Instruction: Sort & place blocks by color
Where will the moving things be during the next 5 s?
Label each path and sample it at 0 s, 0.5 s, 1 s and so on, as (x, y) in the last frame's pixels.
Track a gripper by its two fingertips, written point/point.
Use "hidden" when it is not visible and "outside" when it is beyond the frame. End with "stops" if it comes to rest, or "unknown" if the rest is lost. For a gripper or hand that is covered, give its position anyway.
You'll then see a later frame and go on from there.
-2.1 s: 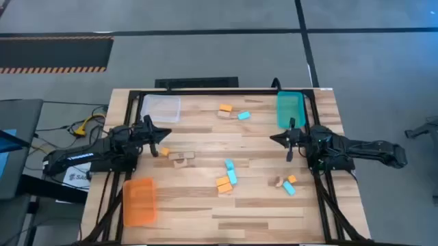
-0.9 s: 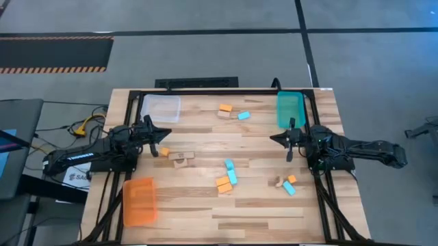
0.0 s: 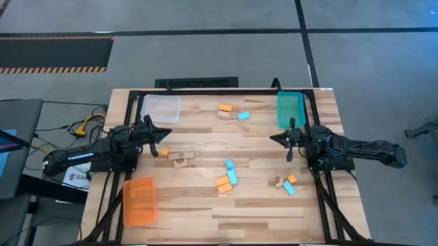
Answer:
robot's left gripper: (172, 131)/(172, 131) (172, 131)/(172, 131) (172, 129)/(172, 129) (169, 127)/(169, 127) (167, 126)/(167, 126) (176, 136)/(176, 137) (179, 155)/(178, 162) (181, 160)/(182, 167) (185, 163)/(185, 168) (193, 146)/(193, 147) (167, 102)/(167, 102)
robot's right gripper: (270, 139)/(270, 137) (270, 139)/(270, 137) (270, 138)/(270, 137) (276, 125)/(276, 124) (271, 118)/(271, 116) (243, 125)/(243, 123) (230, 146)/(231, 141) (230, 151)/(231, 141) (232, 152)/(233, 143) (233, 151)/(234, 143) (230, 149)/(231, 142)

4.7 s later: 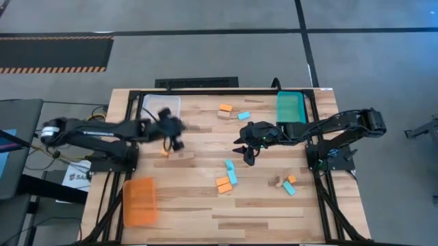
robot's left gripper: (184, 123)/(185, 124) (162, 105)/(162, 106) (161, 110)/(162, 110) (160, 109)/(164, 111) (170, 102)/(174, 104) (202, 130)/(201, 135) (203, 143)/(201, 148) (195, 147)/(192, 153) stops
robot's right gripper: (232, 151)/(234, 143) (230, 149)/(231, 142) (230, 148)/(231, 142) (230, 148)/(231, 143) (230, 148)/(231, 143) (231, 150)/(233, 144) (235, 163)/(240, 160) (224, 175)/(231, 171) (226, 177)/(236, 172) (228, 181)/(238, 176) (230, 178)/(234, 175)

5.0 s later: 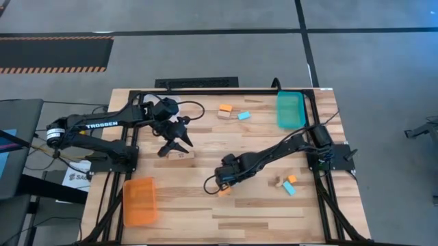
blue rectangular block: hidden (225, 152) (226, 151) hidden hidden hidden hidden (223, 143) (200, 159) (171, 186) (152, 209)
robot's left gripper: (192, 147)/(189, 152) (209, 143)/(209, 145) (220, 147)/(221, 146) (222, 143)/(223, 144) (223, 146)/(225, 147) (226, 141)/(228, 142) (225, 143)/(227, 144) (222, 141)/(223, 142) (199, 149)/(199, 152) (173, 188)/(173, 192) (144, 200)/(146, 204)
robot's right gripper: (230, 178)/(234, 175) (225, 154)/(228, 148) (226, 152)/(228, 147) (225, 151)/(227, 145) (225, 147)/(227, 141) (224, 149)/(226, 143) (223, 149)/(225, 141) (227, 148)/(230, 139) (245, 145)/(249, 138) (250, 159)/(252, 152) (247, 176)/(248, 170)

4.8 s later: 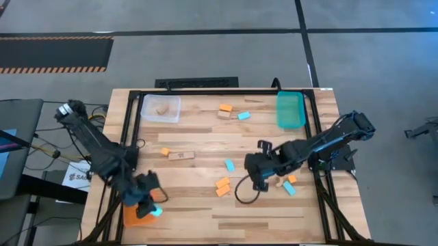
blue rectangular block: (155, 210) (149, 208) (144, 207) (138, 205) stops
robot's left gripper: (154, 203)/(155, 208) (138, 197)/(140, 202) (134, 200)/(137, 210) (178, 173)/(181, 181) (193, 148)/(194, 156) (201, 135)/(201, 141) (204, 134)/(204, 140) (210, 129)/(210, 134) (210, 129)/(210, 134) (209, 130)/(209, 135) (208, 132)/(208, 137)
robot's right gripper: (250, 172)/(251, 166) (242, 172)/(244, 166) (240, 168)/(241, 162) (241, 168)/(242, 162) (253, 157)/(256, 152) (247, 139)/(252, 131) (271, 164)/(278, 155) (276, 174)/(285, 168) (284, 181)/(294, 177) (289, 180)/(300, 176) (284, 183)/(294, 179)

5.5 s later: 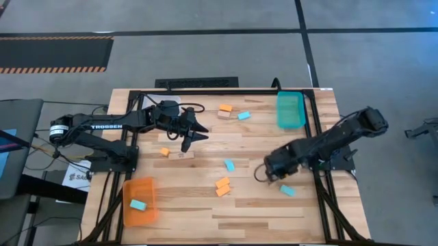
long wooden block: (181, 156) (181, 156) (181, 156) (181, 156) (181, 156) (181, 156) (181, 156) (181, 156) (183, 153) (187, 147) (190, 141)
robot's left gripper: (208, 132)/(208, 137) (208, 131)/(209, 136) (208, 128)/(209, 132) (208, 127)/(209, 131) (208, 127)/(209, 131) (205, 130)/(206, 134) (191, 139)/(191, 145) (189, 147)/(189, 156) (189, 150)/(189, 161) (191, 152)/(191, 159) (199, 142)/(200, 146)
robot's right gripper: (280, 174)/(285, 172) (275, 122)/(280, 119) (288, 102)/(293, 100) (286, 110)/(290, 108) (283, 109)/(291, 105) (279, 100)/(288, 96) (261, 119)/(269, 113) (258, 127)/(265, 121) stops

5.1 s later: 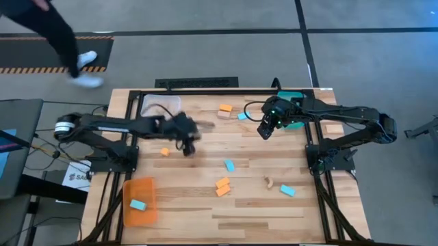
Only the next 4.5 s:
long wooden block: (191, 140) (176, 114) (164, 107) (163, 107) (162, 107) hidden hidden hidden hidden hidden
robot's left gripper: (198, 131)/(199, 135) (176, 98)/(178, 101) (168, 103)/(170, 106) (170, 106)/(171, 111) (172, 102)/(174, 109) (194, 113)/(195, 120) (201, 134)/(200, 142) (184, 134)/(184, 144) (177, 129)/(177, 139) (175, 129)/(174, 139)
robot's right gripper: (259, 128)/(265, 121) (258, 127)/(265, 121) (258, 128)/(265, 121) (259, 128)/(265, 121) (259, 128)/(265, 121) (258, 128)/(265, 121) (255, 135)/(261, 127) (238, 147)/(245, 140) (228, 159)/(237, 154) (226, 166)/(234, 161)

